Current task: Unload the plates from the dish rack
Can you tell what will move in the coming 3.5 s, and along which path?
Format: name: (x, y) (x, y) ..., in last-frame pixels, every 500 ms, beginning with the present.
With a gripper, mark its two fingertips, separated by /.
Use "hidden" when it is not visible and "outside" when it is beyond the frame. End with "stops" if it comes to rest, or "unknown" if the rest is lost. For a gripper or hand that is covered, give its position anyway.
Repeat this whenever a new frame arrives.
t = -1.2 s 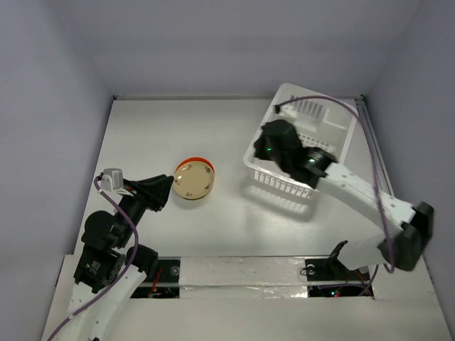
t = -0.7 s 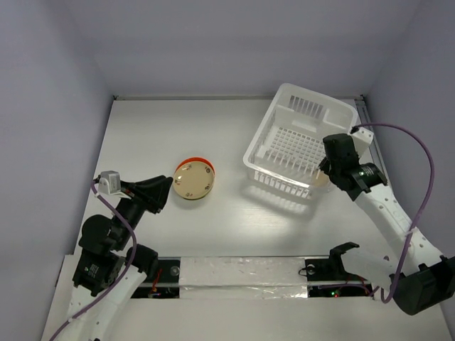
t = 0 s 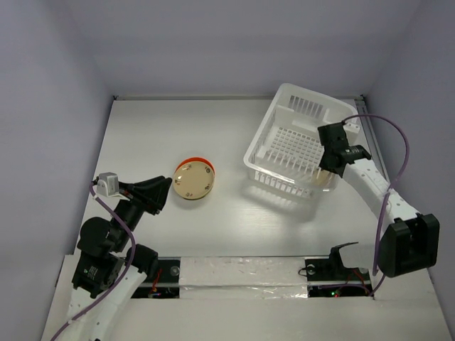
cream plate with a black patch: (324, 175) (297, 162) (265, 147) (233, 132) (191, 172) (193, 178) stops
left gripper: (164, 176)/(172, 179) (163, 175)/(172, 177) (163, 173)/(173, 175) (163, 172)/(173, 173) (160, 170)/(173, 170) (157, 170)/(175, 169) (153, 169)/(177, 168) (140, 158)/(165, 159)
right gripper: (321, 168)/(328, 173) (299, 156)/(305, 161) (273, 142)/(279, 149) (248, 128)/(252, 136) (203, 164)/(208, 168) (198, 172)/(206, 177) (222, 153)/(231, 167) (311, 146)/(329, 157)

